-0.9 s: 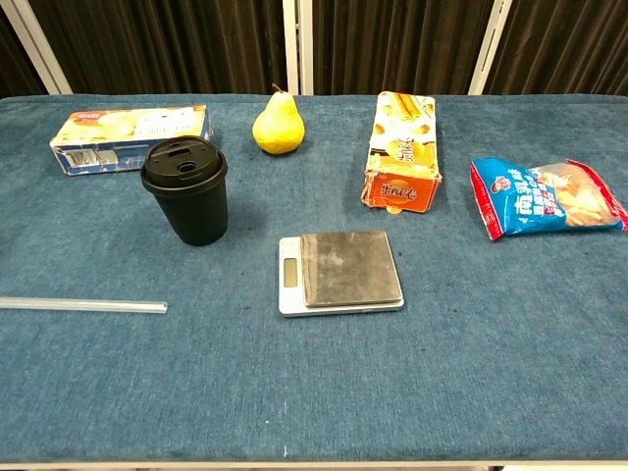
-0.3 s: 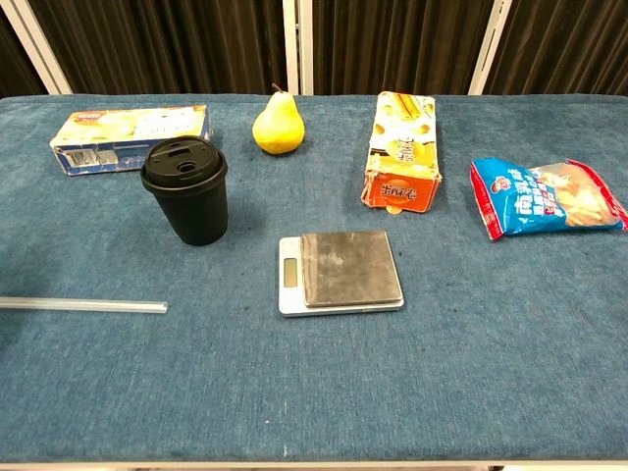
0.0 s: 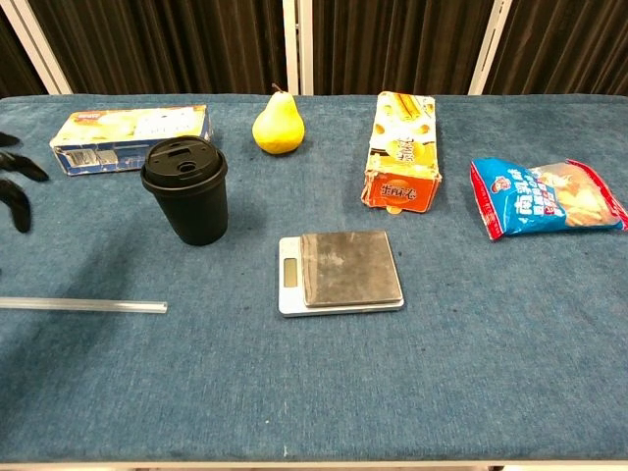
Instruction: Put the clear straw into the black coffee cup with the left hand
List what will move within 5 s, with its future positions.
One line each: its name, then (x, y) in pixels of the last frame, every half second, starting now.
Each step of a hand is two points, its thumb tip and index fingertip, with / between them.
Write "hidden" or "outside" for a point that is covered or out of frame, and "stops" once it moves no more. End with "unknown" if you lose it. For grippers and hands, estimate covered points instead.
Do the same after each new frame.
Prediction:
clear straw: (78, 305) (78, 305) (78, 305) (69, 297) (41, 207) (83, 71) (148, 50) (165, 78) (174, 118) (181, 154) (180, 156)
left robot hand: (0, 273)/(24, 230) (90, 311)/(111, 275) (106, 322)/(117, 297) (98, 309)/(104, 292) (60, 199)/(60, 186) (79, 52)/(81, 47) (138, 6)/(139, 2) (161, 25)/(158, 18) (166, 49)/(159, 40) (169, 63)/(160, 53) outside

